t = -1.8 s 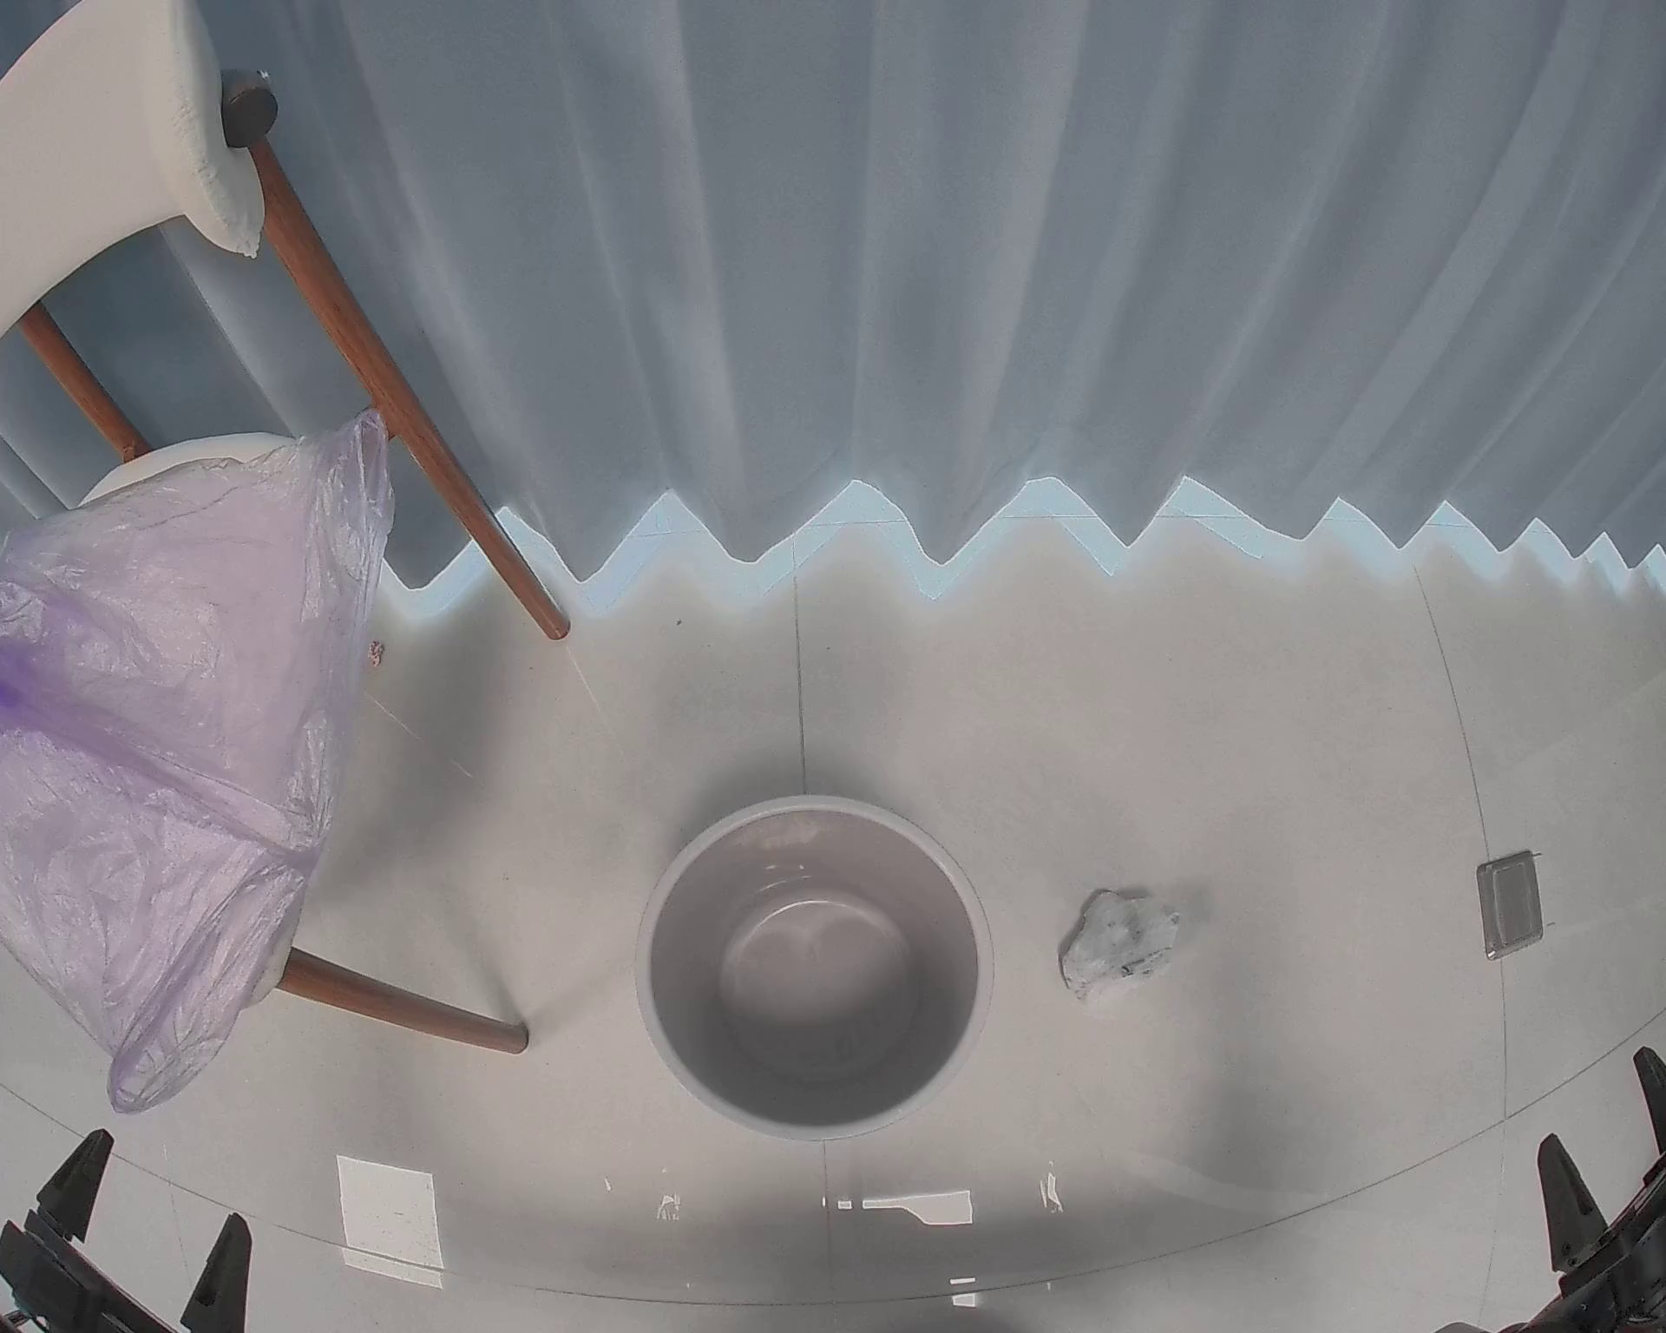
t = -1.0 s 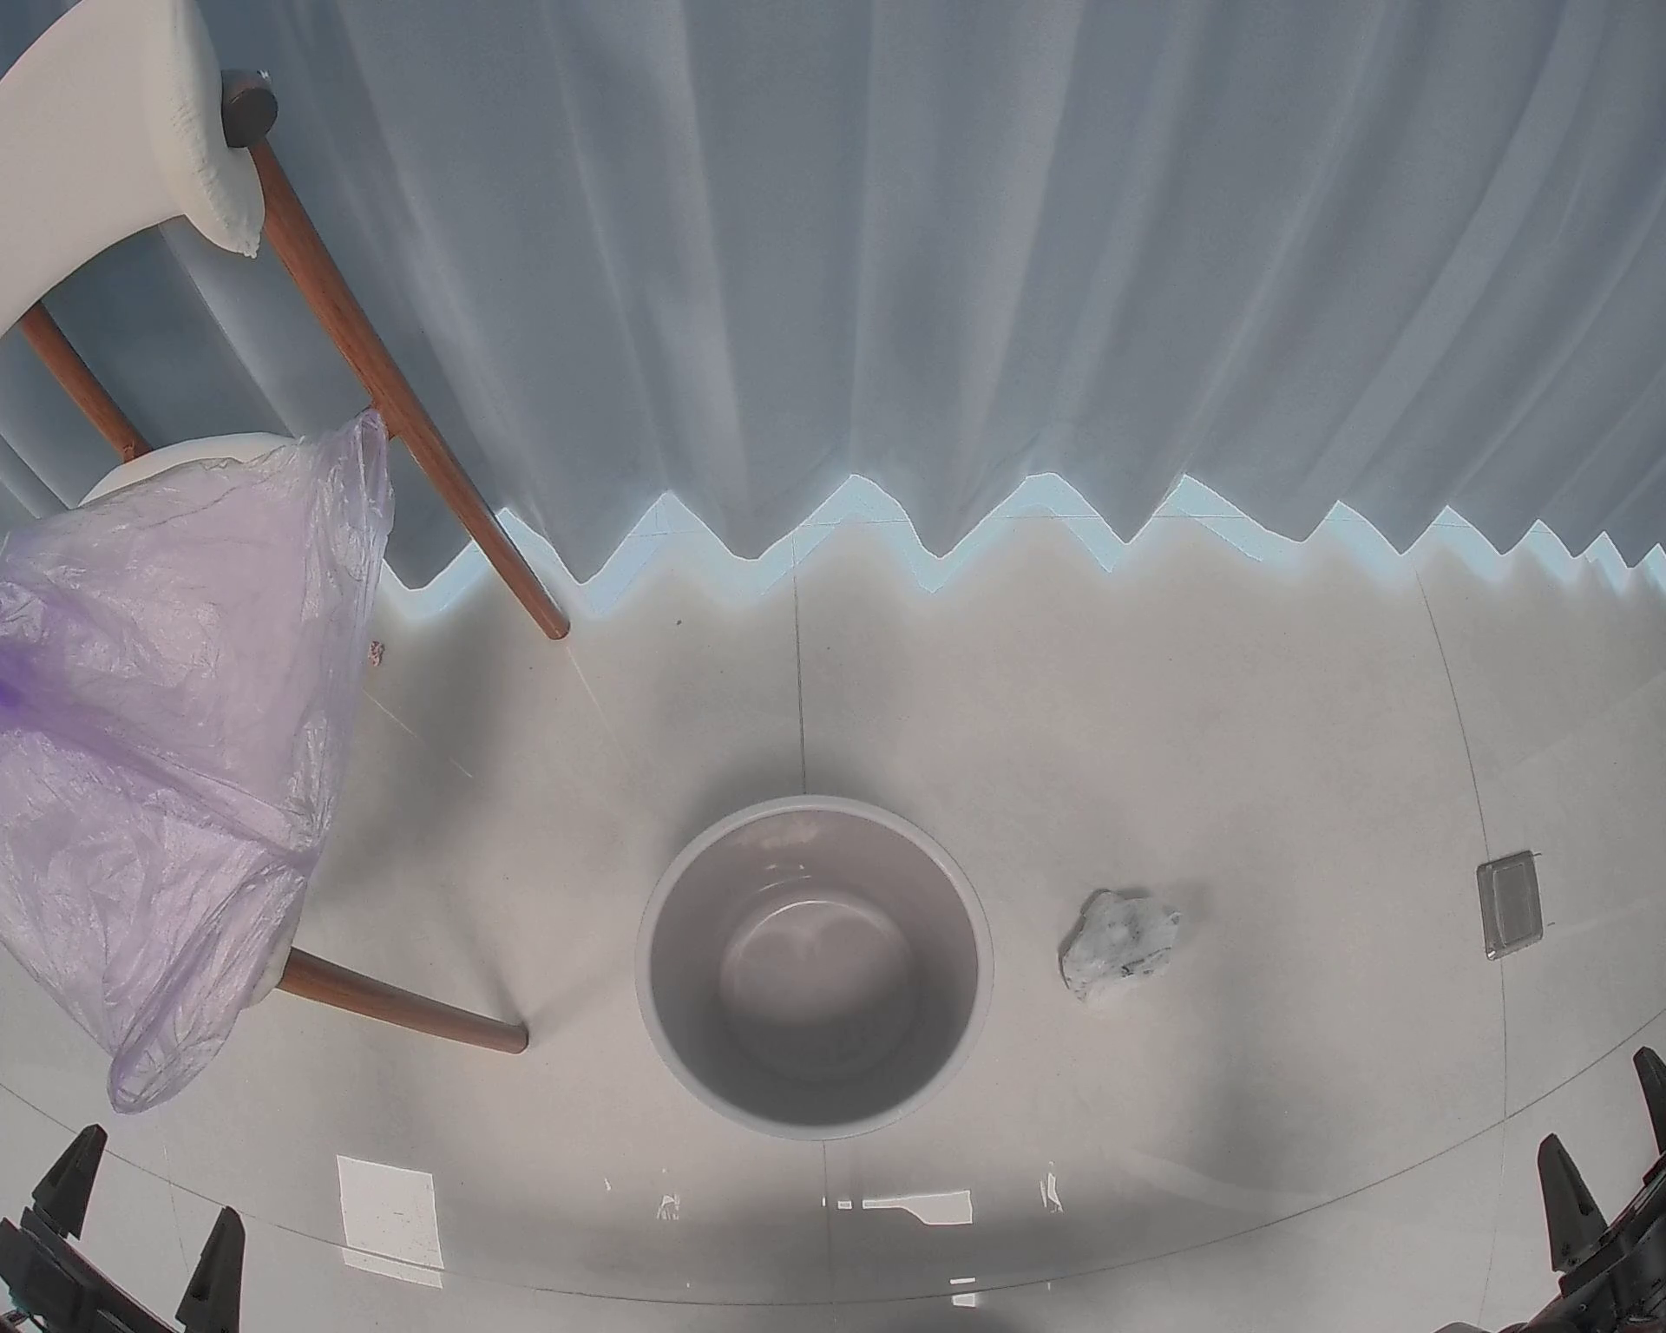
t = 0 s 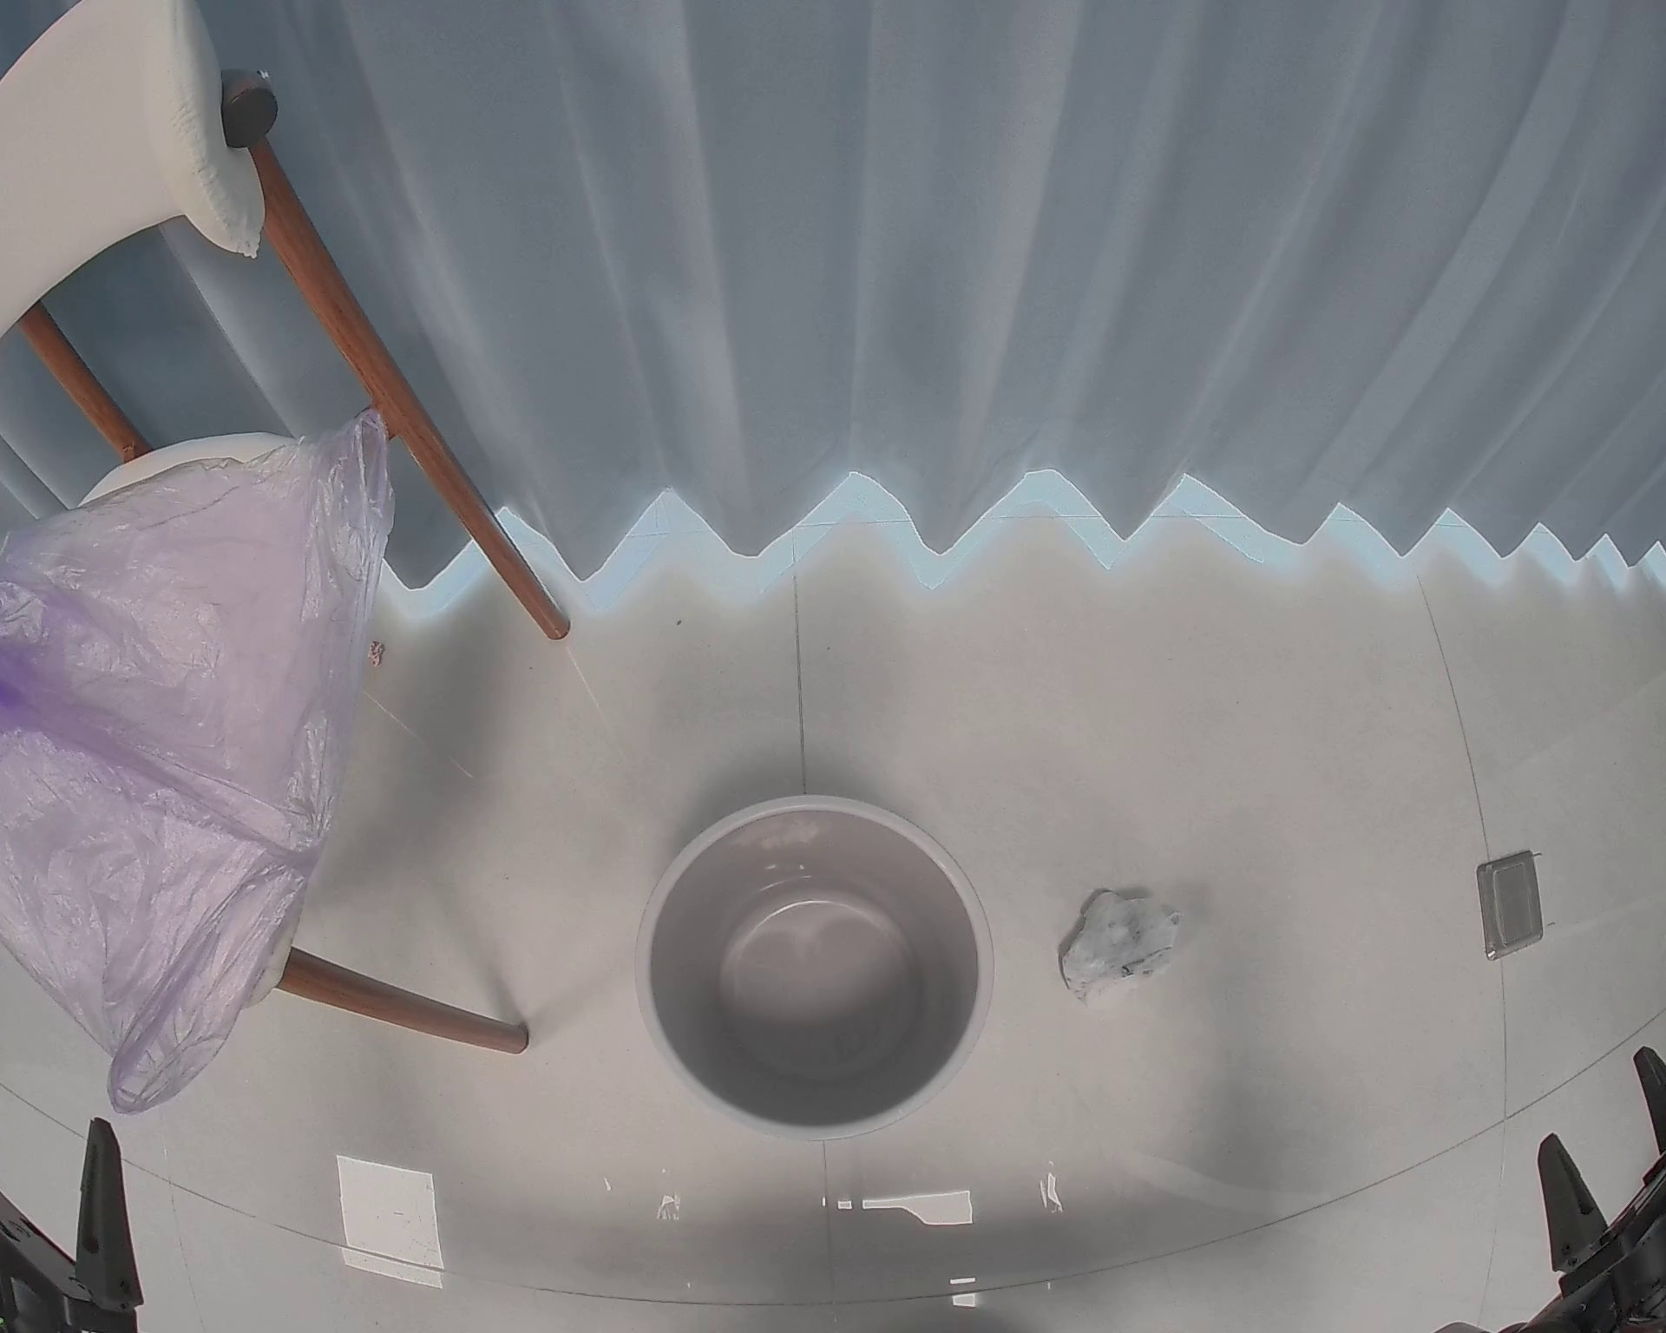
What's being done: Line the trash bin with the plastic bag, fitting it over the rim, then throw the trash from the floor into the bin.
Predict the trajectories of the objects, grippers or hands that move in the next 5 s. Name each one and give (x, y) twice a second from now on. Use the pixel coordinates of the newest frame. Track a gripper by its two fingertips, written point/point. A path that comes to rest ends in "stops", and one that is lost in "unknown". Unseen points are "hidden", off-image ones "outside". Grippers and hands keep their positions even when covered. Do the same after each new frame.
purple plastic bag: (177, 742) (177, 742) (177, 742) (177, 742) (177, 742) (177, 734) (176, 713) (174, 687) (172, 661) (189, 656) (219, 665)
robot's left gripper: outside/(102, 1122) (16, 1066)/(158, 1201) (53, 1017)/(205, 1184) (106, 883)/(235, 1059) (171, 746)/(271, 917) (216, 700)/(317, 865) (254, 724)/(355, 879) (243, 698)/(343, 838) (258, 754)/(263, 761) (301, 753)/(309, 759) (437, 882)/(445, 887)

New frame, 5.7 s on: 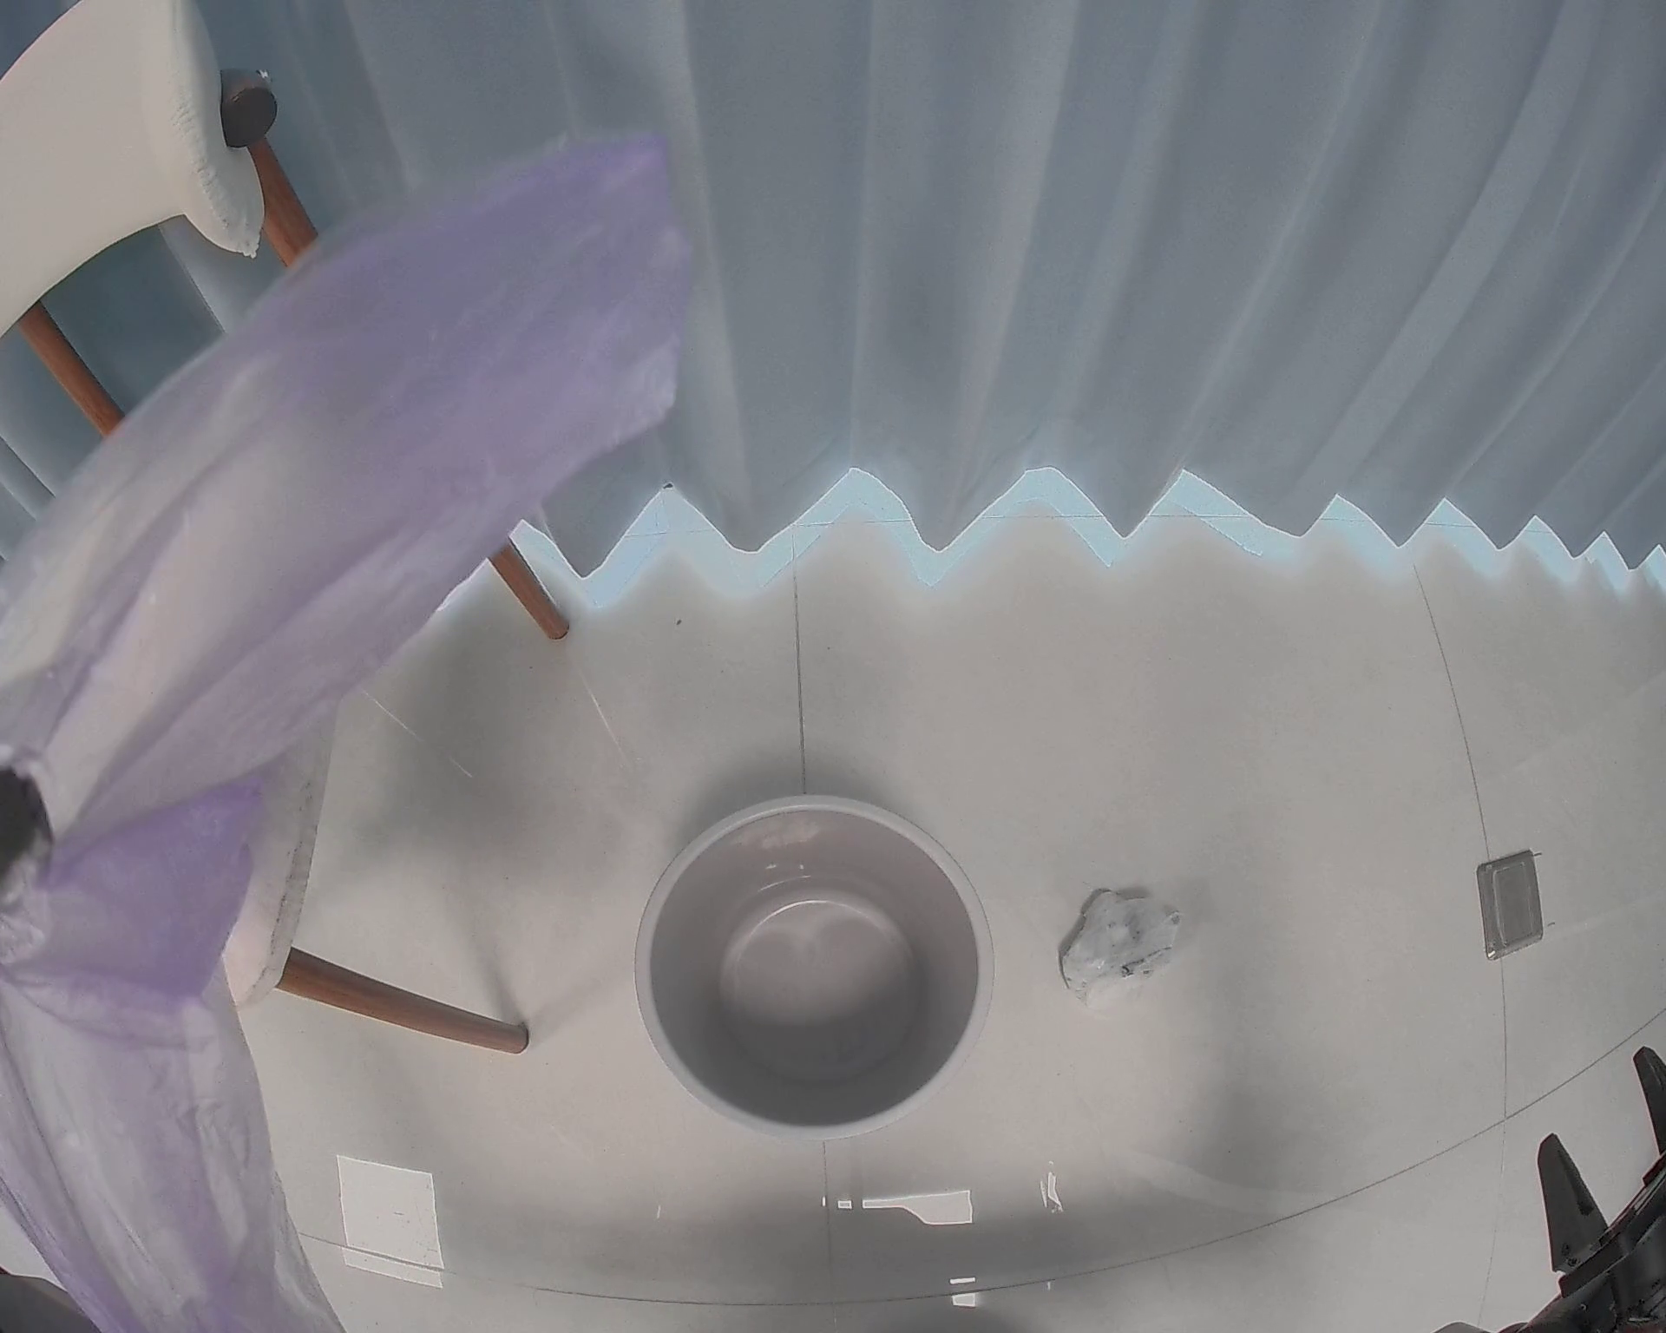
purple plastic bag: (260, 677) (391, 742) (385, 794) (354, 773) (482, 794) (649, 788) (792, 849) (774, 902) (730, 870) (751, 887) (838, 953)
robot's left gripper: (33, 814)/(18, 816) (286, 789)/(288, 790) (397, 770)/(405, 771) (472, 684)/(478, 686) (444, 984)/(440, 1001) (569, 1182)/(562, 1205) (725, 970)/(725, 983) (688, 829)/(691, 836) (662, 751)/(665, 757) (751, 973)/(755, 981) (847, 1177)/(850, 1187)

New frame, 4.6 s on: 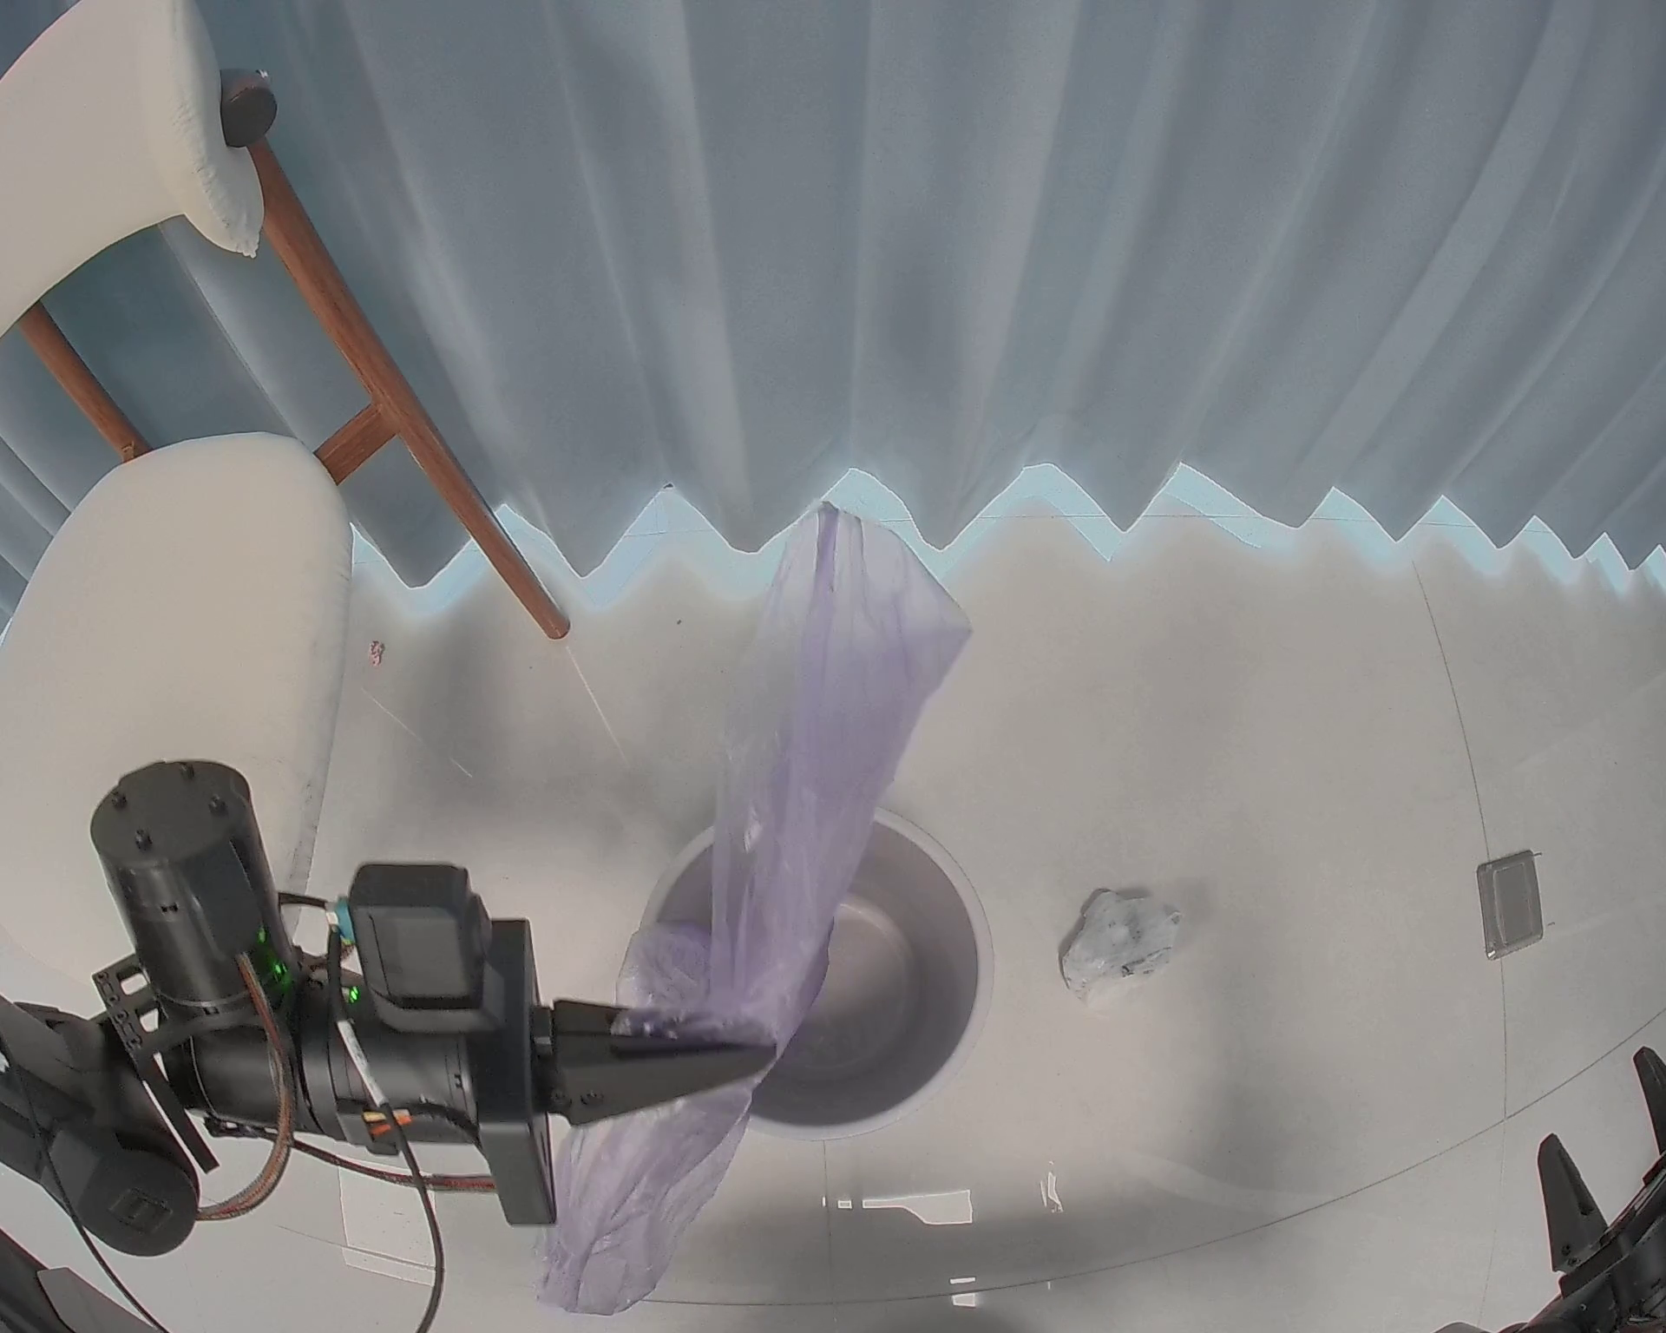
purple plastic bag: (755, 890) (859, 969) (846, 969) (849, 975) (867, 994) (872, 1002) (872, 993) (872, 992) (868, 999) stops
robot's left gripper: (764, 1040)/(767, 1048) (840, 1155)/(843, 1163) (821, 1023)/(828, 1030) (803, 1031)/(809, 1039) (839, 1143)/(844, 1152) (843, 1157)/(847, 1167) (840, 1135)/(846, 1145) (840, 1135)/(845, 1144) (845, 1160)/(850, 1170) (845, 1179)/(850, 1188) (838, 1164)/(843, 1173)
robot's right gripper: (1544, 1150)/(1631, 1065) (1544, 1150)/(1631, 1065) (1543, 1150)/(1631, 1065) (1542, 1152)/(1631, 1065) (1571, 1134)/(1654, 1038) (1610, 940)/(1625, 912) (1387, 931)/(1429, 968) (1214, 927)/(1291, 999) (1063, 888)/(1180, 965) (1003, 877)/(1125, 947) (1104, 949)/(1112, 953)

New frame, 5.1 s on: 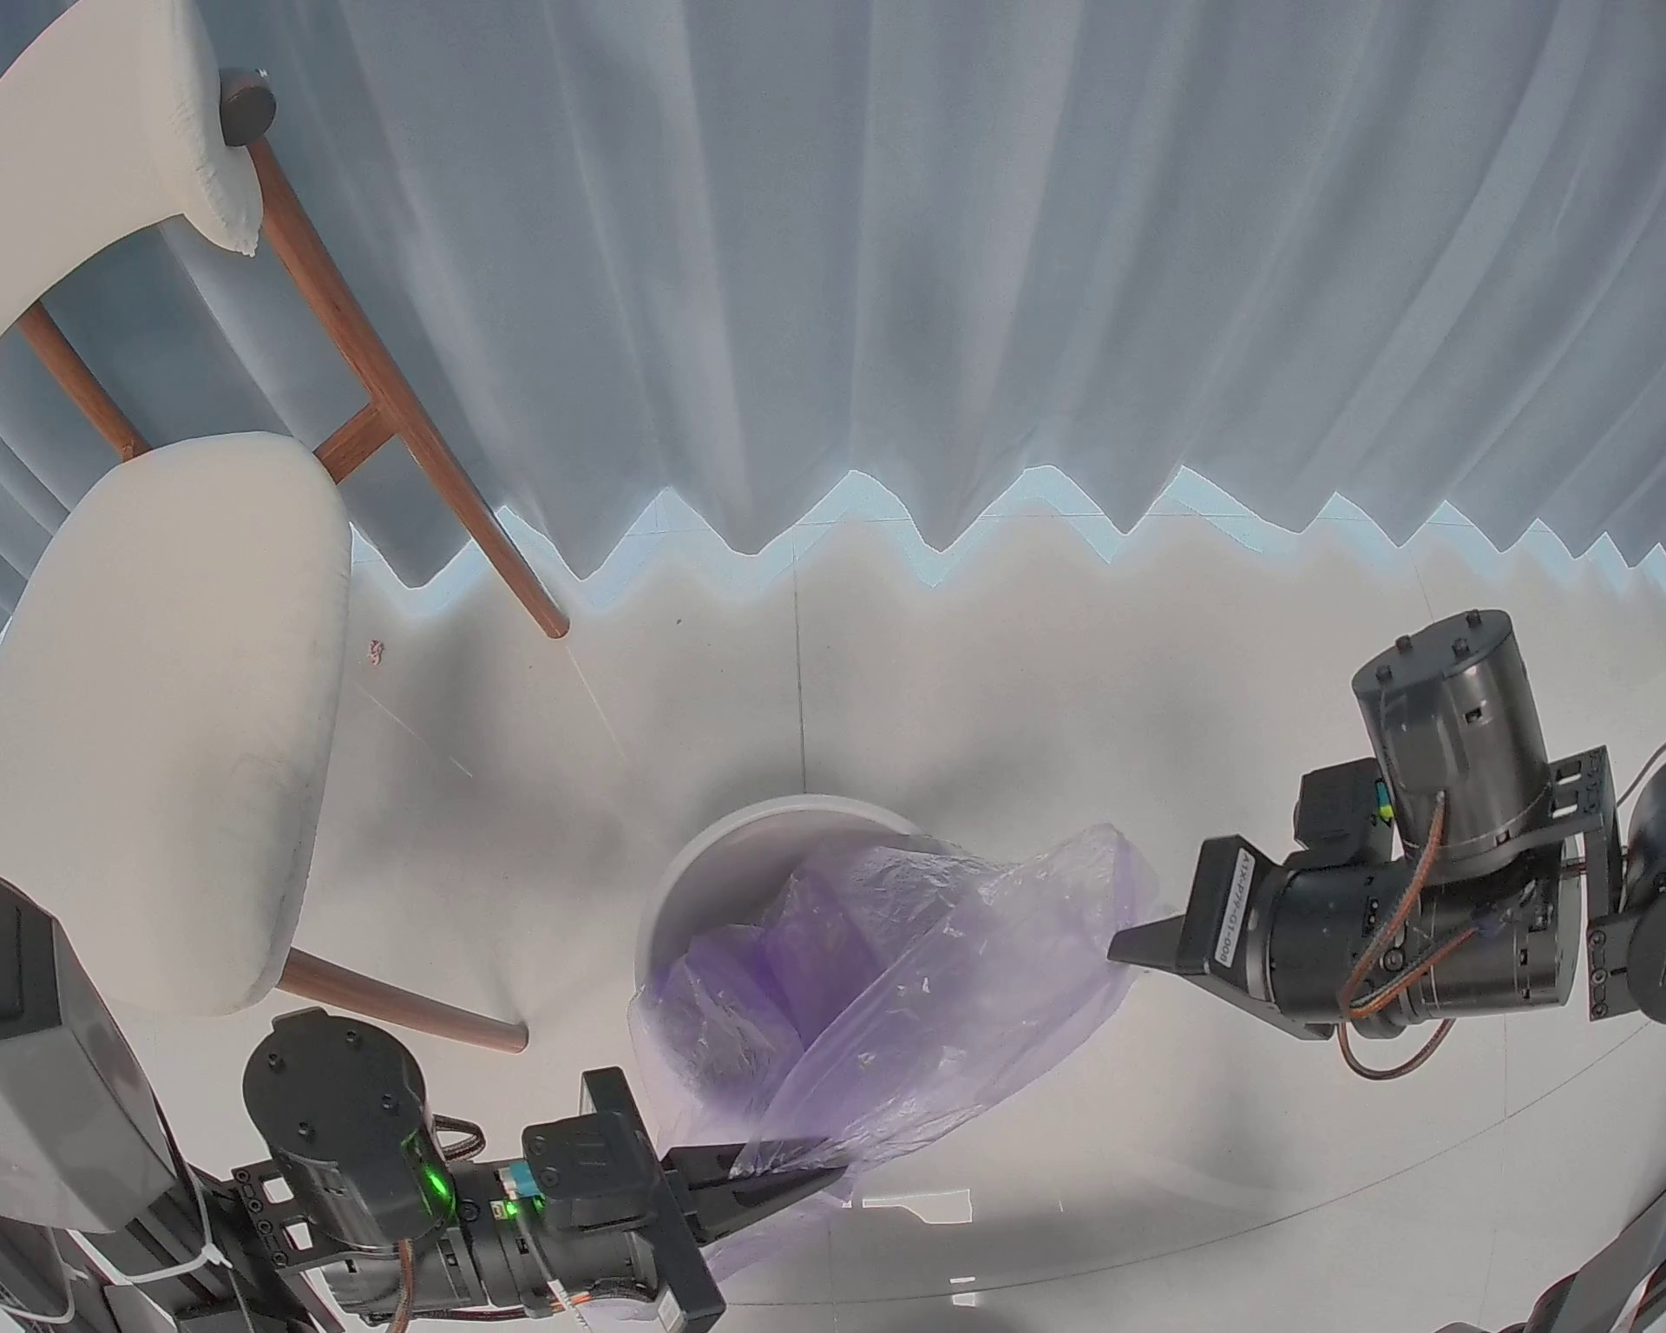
purple plastic bag: (869, 1010) (870, 1011) (871, 1012) (869, 1011) (852, 1000) (835, 989) (827, 942) (835, 920) (854, 951) stops
robot's left gripper: (836, 1150)/(841, 1159) (829, 1101)/(835, 1110) (832, 1108)/(838, 1117) (827, 1100)/(833, 1108) (813, 1061)/(819, 1070) (825, 1048)/(831, 1056) (767, 957)/(774, 964) (767, 867)/(774, 871) (774, 933)/(815, 956) (702, 852)/(849, 916) (621, 891)/(754, 921)
robot's right gripper: (1117, 962)/(1124, 966) (1156, 1058)/(1170, 1061) (1092, 1025)/(1217, 1061) (1048, 1021)/(1185, 1057) (1061, 1058)/(1191, 1085) (1056, 1013)/(1064, 1015) (961, 733)/(967, 739) (982, 866)/(987, 871) (940, 861)/(945, 864) (983, 839)/(987, 842) (994, 827)/(998, 830)

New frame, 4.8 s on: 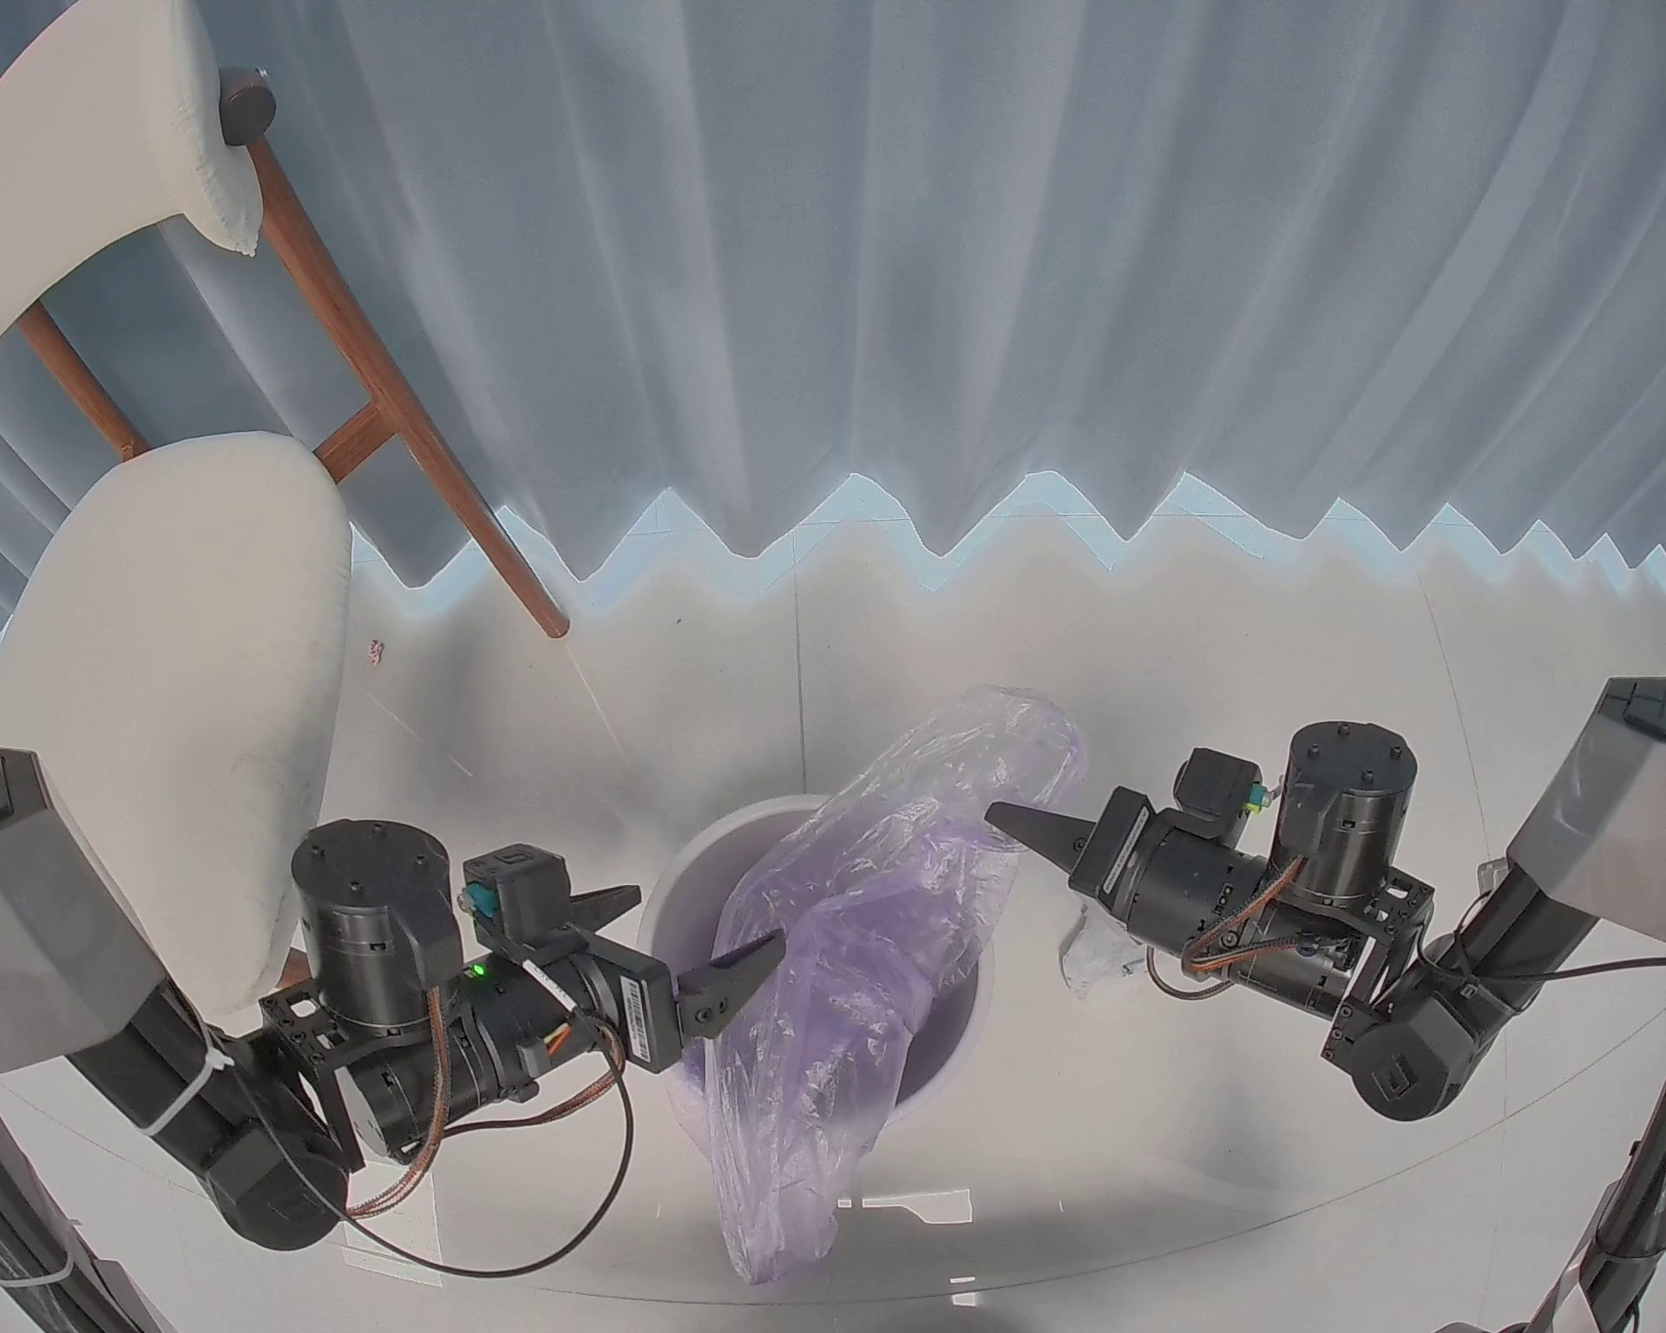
purple plastic bag: (856, 955) (856, 957) (849, 943) (818, 917) (802, 916) (826, 916) (833, 907) (841, 898) (843, 904) stops
robot's left gripper: (638, 894)/(775, 938) (644, 933)/(775, 968) (742, 996)/(755, 999) (659, 853)/(665, 853) (697, 862)/(704, 862) (680, 854)/(687, 854) (620, 800)/(626, 800) (616, 788)/(623, 788) (635, 797)/(642, 797) (673, 828)/(681, 829) (684, 841)/(691, 842)
robot's right gripper: (993, 825)/(996, 829) (993, 827)/(997, 830) (994, 824)/(998, 827) (953, 785)/(956, 788) (913, 857)/(916, 860) (1016, 861)/(1017, 866) (1149, 827)/(1151, 833) (1165, 768)/(1176, 791) (1076, 778)/(1112, 897) (957, 813)/(1018, 929) (941, 757)/(985, 883)

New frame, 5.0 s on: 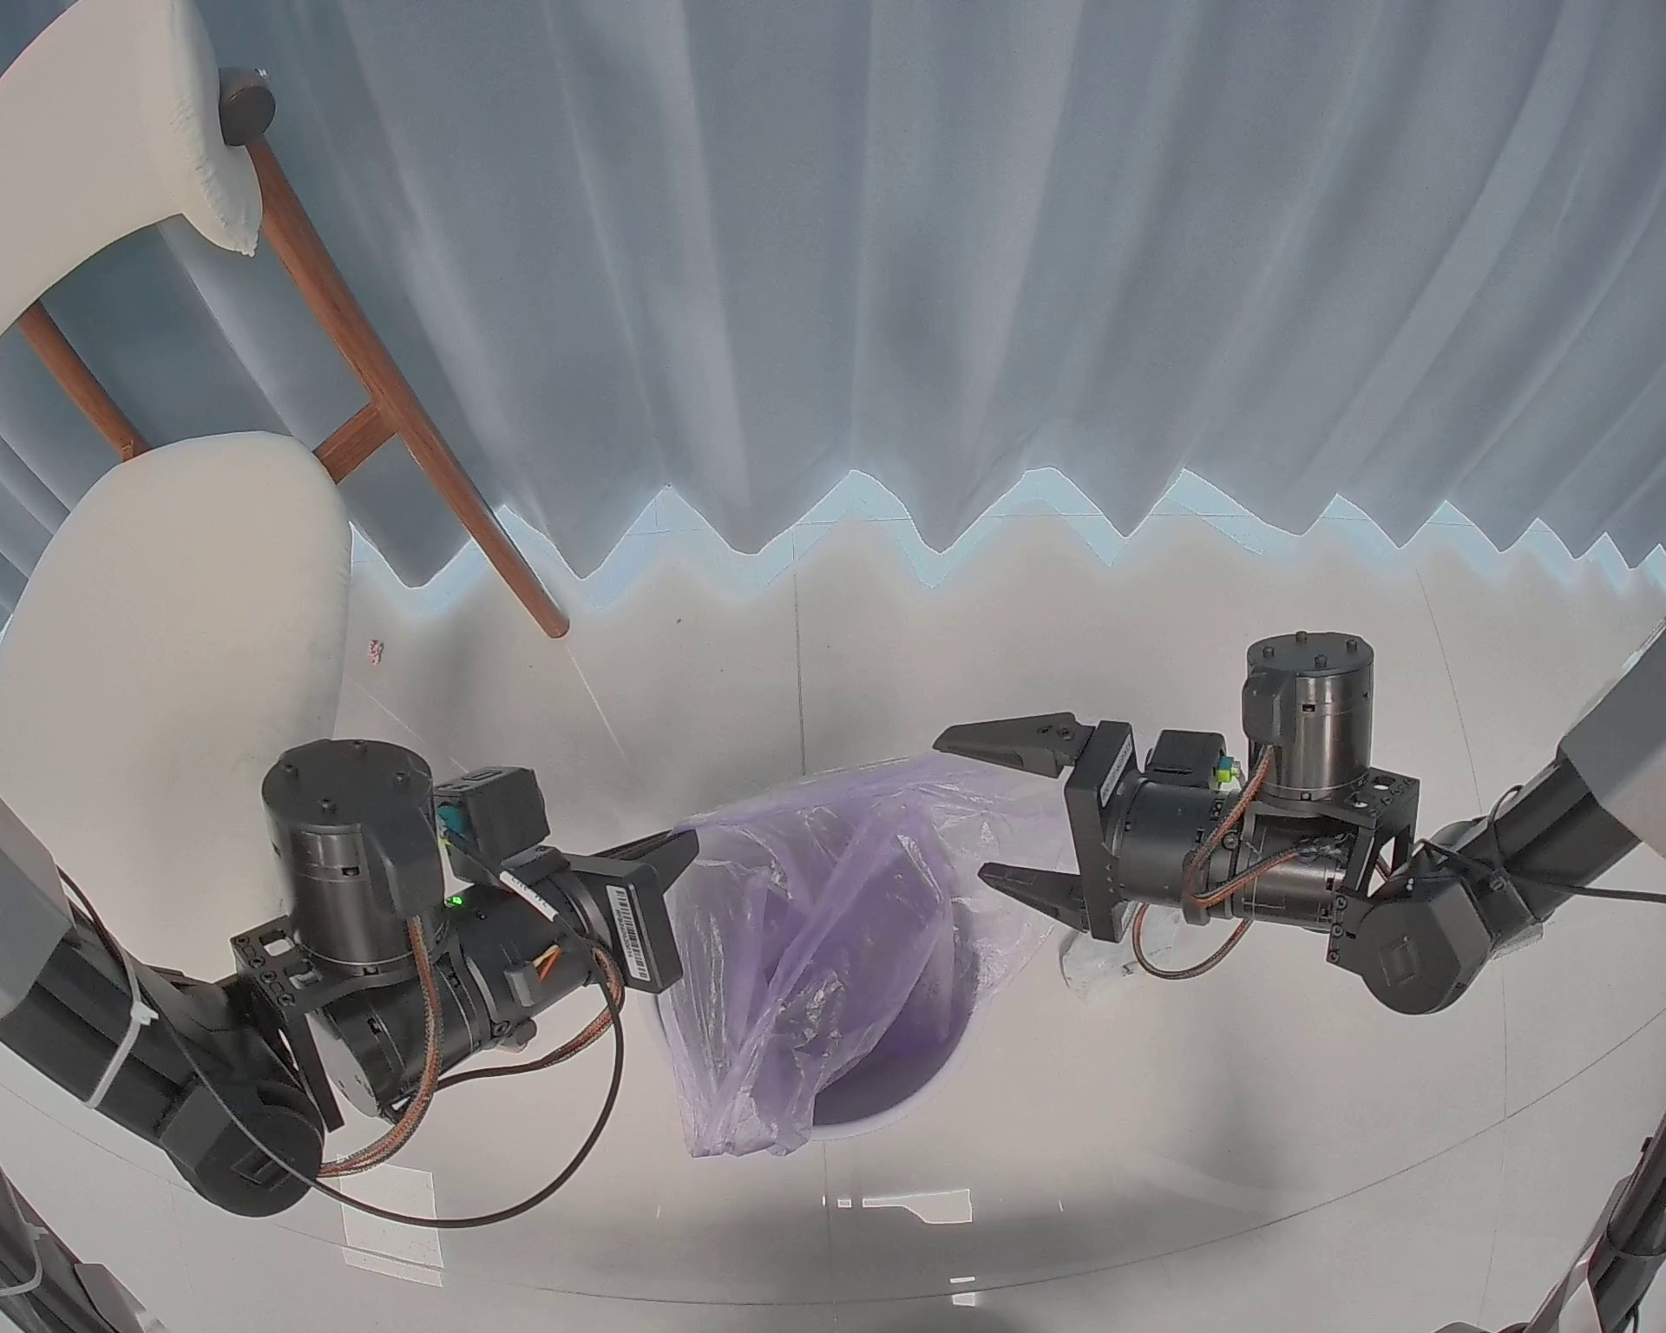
purple plastic bag: (846, 916) (846, 911) (851, 906) (846, 908) (833, 932) (828, 906) (823, 870) (821, 864) (817, 830) (823, 864) (828, 893)
robot's left gripper: (684, 841)/(691, 842) (684, 836)/(691, 837) (647, 828)/(654, 828) (558, 808)/(564, 808) (494, 925)/(501, 927) (471, 982)/(478, 984) (514, 883)/(521, 883) (491, 813)/(498, 813) (472, 766)/(478, 766) (501, 852)/(507, 852) (507, 963)/(514, 965)
robot's right gripper: (941, 757)/(985, 883) (958, 831)/(960, 838) (983, 875)/(986, 881) (1084, 937)/(1088, 941) (1119, 979)/(1123, 981) (1140, 840)/(1144, 843) (1084, 768)/(1086, 771) (1071, 747)/(1073, 751) (1081, 699)/(1082, 703) (1061, 799)/(1063, 803) (1061, 853)/(1064, 858)

